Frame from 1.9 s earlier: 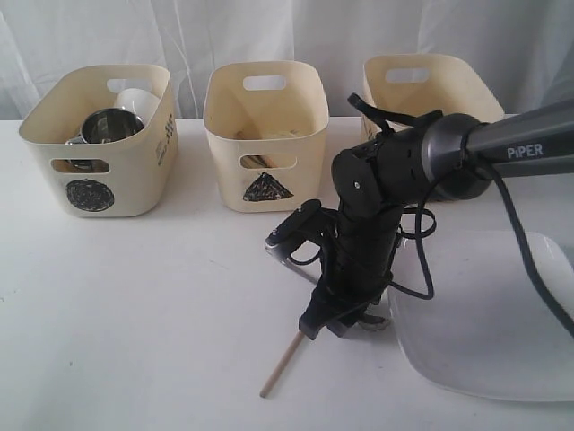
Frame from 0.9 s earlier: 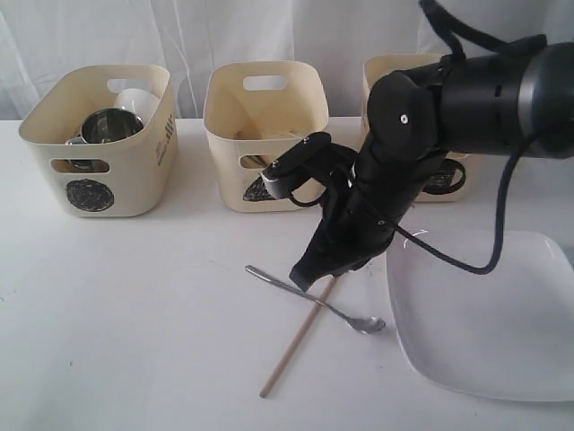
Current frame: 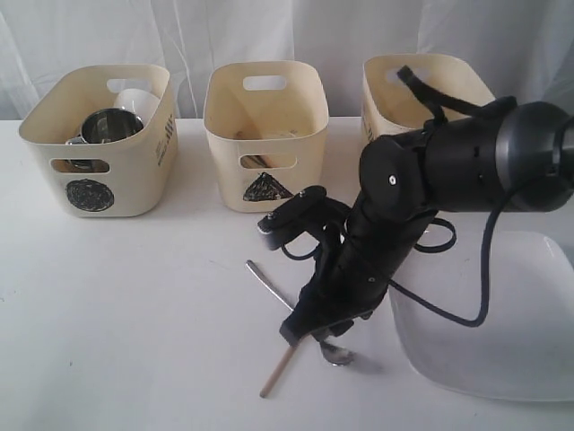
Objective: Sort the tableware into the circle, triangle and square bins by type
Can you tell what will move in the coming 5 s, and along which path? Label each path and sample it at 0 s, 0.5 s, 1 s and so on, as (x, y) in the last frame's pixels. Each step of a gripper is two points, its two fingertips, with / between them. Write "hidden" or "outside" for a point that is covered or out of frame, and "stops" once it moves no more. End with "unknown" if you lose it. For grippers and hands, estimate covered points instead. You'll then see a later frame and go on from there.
metal spoon: (303, 320) (303, 320) (304, 320) (304, 317) (294, 274) (256, 89) (247, 107) hidden hidden hidden hidden
robot's right gripper: (312, 330)/(335, 310) (281, 308)/(304, 289) (281, 328)/(302, 308) (289, 319)/(294, 315) (282, 285)/(286, 282) (249, 87)/(254, 85) (247, 57)/(253, 55) (232, 73)/(262, 64) (254, 137)/(285, 122) (306, 333)/(319, 301) (311, 353)/(313, 316)

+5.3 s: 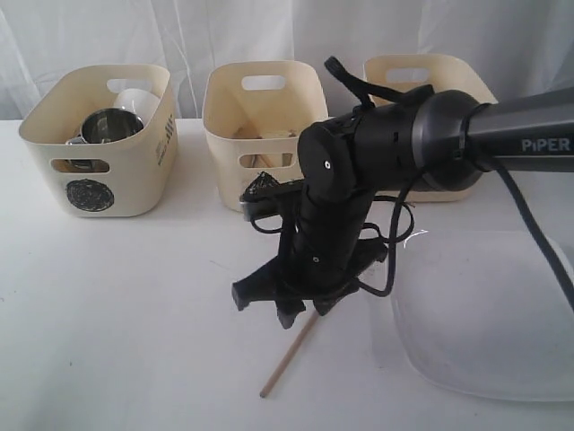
wooden chopstick: (309, 324) (309, 324) (309, 324) (309, 324) (309, 322) (285, 224) (266, 99) (298, 35) (291, 33) (275, 52) (268, 95)
robot's right gripper: (279, 321)/(314, 307) (277, 293)/(315, 299) (297, 305)/(333, 319) (296, 309)/(330, 327) (307, 312)/(311, 314) (280, 218)/(285, 218) (266, 109)/(270, 107) (302, 0)/(307, 0) (283, 21)/(287, 20) (270, 38)/(274, 37) (257, 59)/(284, 54)

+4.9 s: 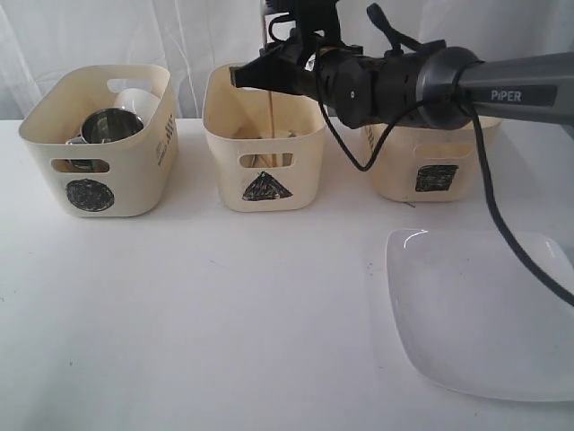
wooden chopstick: (270, 88) (261, 125) (259, 133) stops
white square plate: (490, 313) (490, 313) (490, 313) (490, 313) (490, 313) (490, 313) (490, 313) (490, 313) (490, 311) (490, 301) (485, 283)
robot's right gripper: (262, 59)/(280, 55) (264, 84)/(296, 78) (447, 234)/(491, 232) (534, 404)/(559, 361) (526, 405)/(529, 344) (450, 409)/(459, 346) (433, 412)/(447, 353) (421, 422)/(434, 365) (413, 388)/(422, 364) (413, 347)/(419, 338) (417, 303)/(421, 299)

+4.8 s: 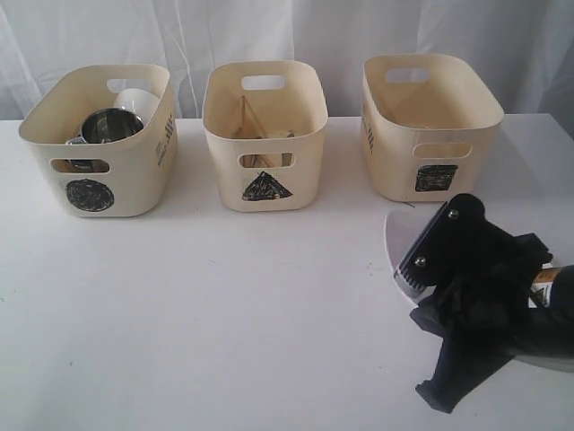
white square plate: (490, 291) (479, 270) (468, 263) (457, 256) (444, 211) (441, 81) (448, 60) (454, 38) (440, 41) (420, 49) (404, 57)
robot's right gripper: (417, 319)/(422, 313) (410, 266)/(414, 262) (408, 234)/(413, 230) (414, 210)/(419, 206) (416, 152)/(422, 148) outside outside outside outside outside outside

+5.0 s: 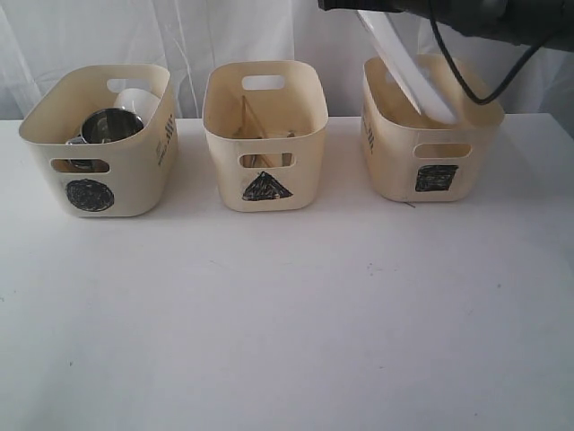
white square plate: (404, 57) (413, 70) (418, 85) (424, 99) (430, 110) stops
cream bin with square mark: (430, 127) (431, 127) (445, 134) stops
robot's right gripper: outside outside (364, 3)/(370, 2) outside outside (433, 33)/(453, 27) outside outside outside outside outside

